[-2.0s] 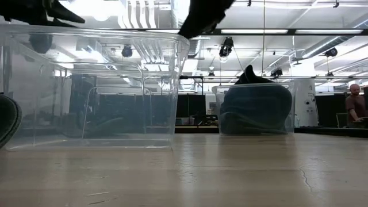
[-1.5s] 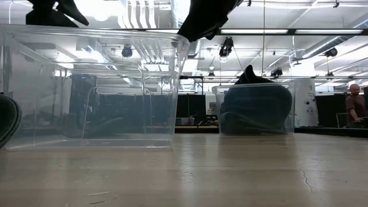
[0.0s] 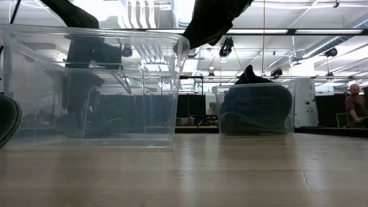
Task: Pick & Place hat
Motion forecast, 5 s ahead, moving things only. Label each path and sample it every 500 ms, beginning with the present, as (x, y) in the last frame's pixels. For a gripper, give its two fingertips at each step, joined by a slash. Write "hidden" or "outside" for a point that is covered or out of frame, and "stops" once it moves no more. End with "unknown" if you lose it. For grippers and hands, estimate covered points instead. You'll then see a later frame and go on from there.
dark baseball cap: (98, 124) (97, 123) (95, 123) (92, 120) (94, 111) (102, 87) (111, 52) (115, 22) (108, 15) (106, 46) (117, 77)
robot's left gripper: (69, 111)/(75, 115) (69, 121)/(74, 125) (76, 118)/(76, 118) (83, 104)/(83, 104) (85, 92)/(85, 92) (85, 69)/(85, 69) (95, 33)/(95, 33) (94, 10)/(94, 10) outside (106, 23)/(106, 23) (113, 35)/(113, 35)
robot's right gripper: (176, 52)/(176, 52) (176, 52)/(176, 52) (177, 54)/(177, 54) (178, 55)/(178, 55) (171, 47)/(171, 47) (171, 21)/(171, 21) (200, 0)/(200, 0) (201, 3)/(201, 3) (202, 4)/(202, 4) (202, 6)/(203, 6) (203, 10)/(203, 10)

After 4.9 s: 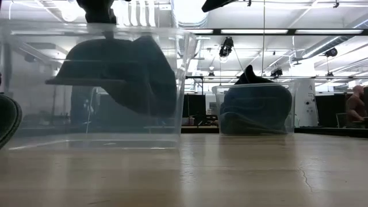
dark baseball cap: (118, 75) (115, 90) (113, 106) stops
dark green baseball cap: (5, 120) (5, 120) (5, 120) (5, 120) (5, 120) (5, 120) (5, 120) (5, 120) (3, 102) (17, 46) (52, 31)
robot's left gripper: (113, 35)/(113, 35) (107, 45)/(107, 45) (108, 63)/(108, 63) (114, 44)/(113, 39) (112, 30)/(111, 23) (113, 28)/(112, 21) (113, 28)/(111, 21) (113, 28)/(111, 21) (113, 28)/(112, 21) (113, 28)/(111, 21) (124, 1)/outside
robot's right gripper: (203, 10)/(204, 11) (203, 11)/(203, 11) (204, 13)/(204, 13) (203, 14)/(203, 14) outside outside outside/(43, 100) outside/(14, 136) outside outside/(30, 0) outside

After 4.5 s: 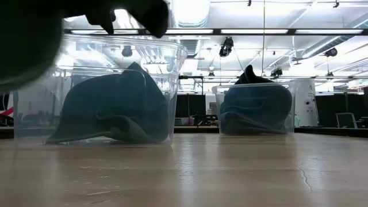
dark green baseball cap: (17, 46) (52, 31) (87, 17) (122, 2) (124, 0) (136, 7) (141, 6) hidden hidden hidden hidden
robot's left gripper: (113, 28)/(111, 21) (124, 1)/outside outside outside outside outside outside outside outside outside outside
robot's right gripper: outside/(30, 0) outside outside outside outside outside outside outside outside outside outside

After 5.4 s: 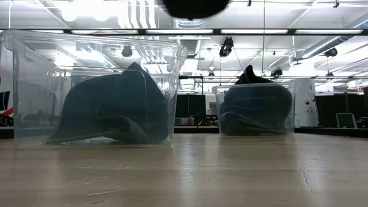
dark green baseball cap: (194, 0) (214, 16) (223, 24) (223, 25) (204, 10) (137, 25) (136, 38) (130, 59) (125, 72) (119, 77) (116, 81)
robot's left gripper: outside outside outside outside outside outside outside (111, 14)/(111, 14) (90, 38)/(94, 34) (77, 34)/(85, 23) (98, 11)/outside

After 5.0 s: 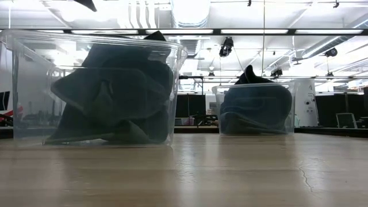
dark green baseball cap: (116, 81) (116, 81) (117, 88) (117, 92) stops
robot's left gripper: (98, 11)/outside (112, 35)/(120, 27) (107, 52)/(115, 44) (114, 16)/(119, 9) outside outside (80, 5)/(80, 5) (66, 14)/(66, 14) (66, 29)/(66, 29) (66, 31)/(66, 31) (66, 32)/(66, 32)
robot's right gripper: outside outside outside/(223, 1) outside/(224, 1) outside outside (311, 3)/(311, 3) (318, 35)/(318, 35) (324, 43)/(324, 43) (309, 52)/(309, 52) (309, 52)/(309, 52)

